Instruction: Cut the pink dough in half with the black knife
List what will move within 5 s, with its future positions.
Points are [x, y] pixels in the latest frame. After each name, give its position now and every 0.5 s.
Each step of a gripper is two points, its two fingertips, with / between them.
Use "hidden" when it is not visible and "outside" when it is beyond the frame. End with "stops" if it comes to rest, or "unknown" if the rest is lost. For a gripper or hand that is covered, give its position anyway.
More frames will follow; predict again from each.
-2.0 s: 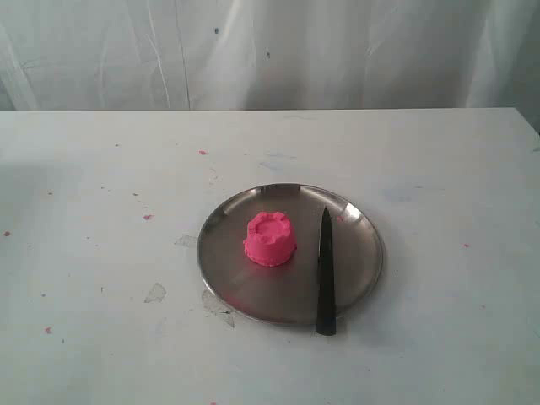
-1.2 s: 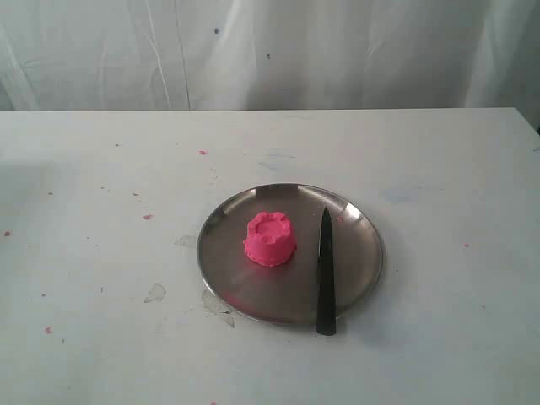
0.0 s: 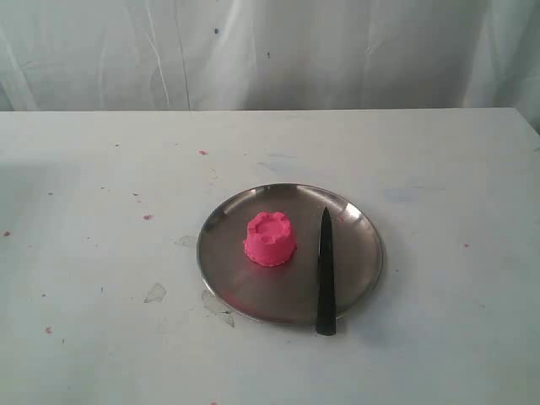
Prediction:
black knife: [326, 274] [326, 274] [326, 274] [326, 274] [324, 274] [330, 257] [320, 231] [308, 237] [304, 240] [303, 243] [304, 252]
robot's right gripper: outside [417, 227]/[446, 227] [340, 254]/[365, 265] [321, 267]/[345, 276] [303, 292]/[327, 300] [312, 288]/[322, 293] [334, 240]/[345, 236] [325, 268]/[335, 259] [319, 266]/[329, 257] [318, 274]/[328, 265] [319, 280]/[329, 272]

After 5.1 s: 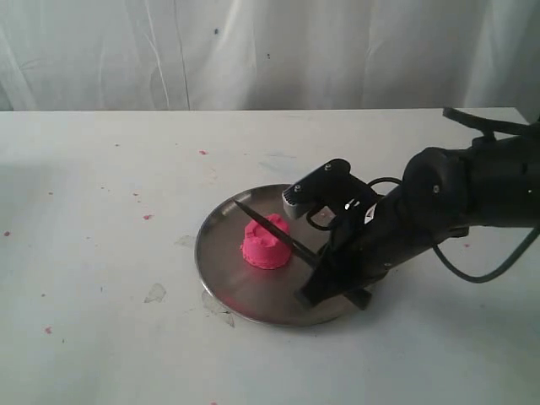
black knife: [305, 254] [300, 246] stops
robot's left gripper: outside outside [39, 231]/[42, 230] [164, 158]/[166, 158] [210, 183]/[212, 183] [232, 175]/[234, 175] [241, 196]/[243, 196] [256, 187]/[257, 187] [263, 188]/[265, 188] [249, 195]/[251, 195] [248, 207]/[250, 207]
robot's right gripper: [318, 280]/[328, 271] [314, 272]/[324, 263] [314, 271]/[324, 263] [312, 267]/[322, 259] stops

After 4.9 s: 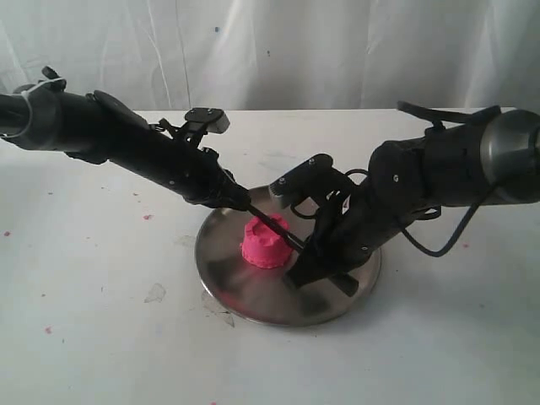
black knife: [298, 245] [298, 245] [297, 246] [297, 246] [298, 248] [298, 248] [299, 247] [300, 251] [300, 251] [301, 254] [302, 257]
robot's left gripper: [248, 206]/[250, 207] [248, 208]/[250, 208] [247, 207]/[249, 208] [245, 213]/[247, 214] [242, 200]/[244, 201] [243, 210]/[245, 210] [246, 212]/[248, 212] [247, 212]/[249, 213] [250, 218]/[252, 218] [251, 217]/[253, 218] [253, 221]/[255, 221]
robot's right gripper: [310, 269]/[320, 261] [309, 267]/[319, 260] [309, 272]/[319, 264] [309, 271]/[319, 263] [310, 273]/[319, 265] [310, 274]/[320, 266] [311, 272]/[320, 264] [311, 278]/[321, 270] [311, 275]/[321, 268] [312, 282]/[322, 275] [313, 282]/[323, 275]

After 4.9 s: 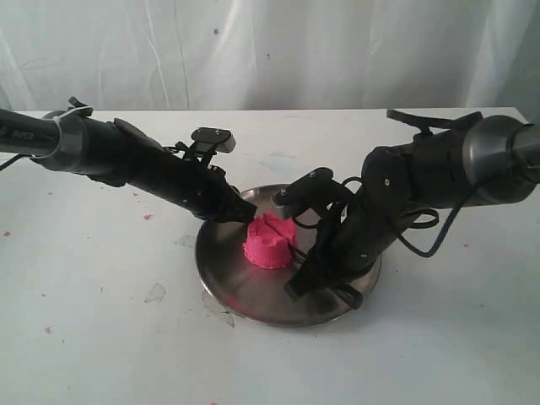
black knife: [302, 256] [303, 258] [302, 258] [302, 259] [302, 259] [302, 262] [302, 262] [305, 260] [311, 258] [314, 245] [319, 220]
robot's left gripper: [252, 219]/[254, 219] [254, 221]/[256, 221] [243, 196]/[245, 196] [188, 139]/[190, 139] [139, 85]/[141, 84] [134, 127]/[136, 127] stops
robot's right gripper: [313, 284]/[322, 276] [315, 290]/[324, 283] [313, 287]/[323, 280] [313, 287]/[323, 280] [315, 290]/[324, 282] [315, 294]/[324, 286] [315, 295]/[325, 287] [321, 290]/[330, 282] [326, 283]/[336, 276] [325, 280]/[336, 273] [306, 236]/[319, 233]

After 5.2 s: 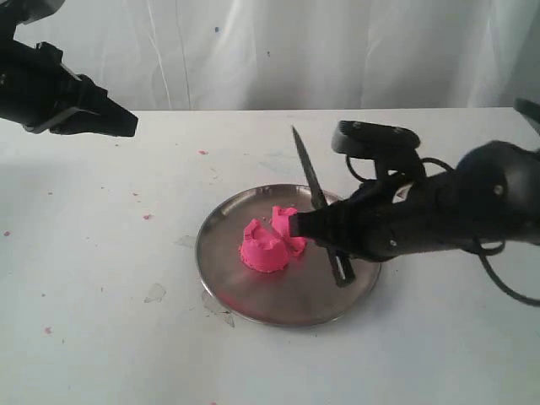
black knife: [322, 209] [337, 230] [324, 223] [371, 220] [366, 227] [343, 244] [319, 253] [301, 251] stops
robot's right gripper: [319, 238]/[333, 239] [322, 259]/[336, 265] [304, 243]/[316, 250] [350, 243]/[359, 255] [344, 239]/[353, 250] [318, 262]/[329, 271] [312, 270]/[325, 280] [309, 257]/[330, 273] [334, 201]/[339, 203] [273, 185]/[274, 185] [294, 157]/[294, 157]

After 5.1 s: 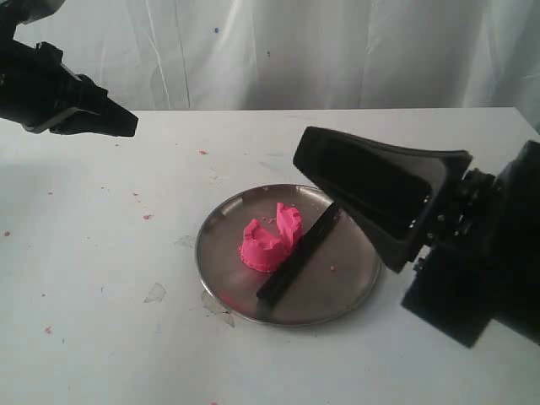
robot's left gripper: [133, 128]/[136, 128] [133, 127]/[135, 126] [131, 122]/[133, 121] [131, 122]/[133, 121] [130, 120]/[132, 119] [127, 114]/[129, 114] [127, 114]/[129, 113] [122, 115]/[125, 115] [57, 48]/[60, 50] outside outside
robot's right gripper: [302, 149]/[302, 149] [349, 147]/[349, 147] [484, 216]/[484, 216] [533, 203]/[533, 203] outside outside outside stops

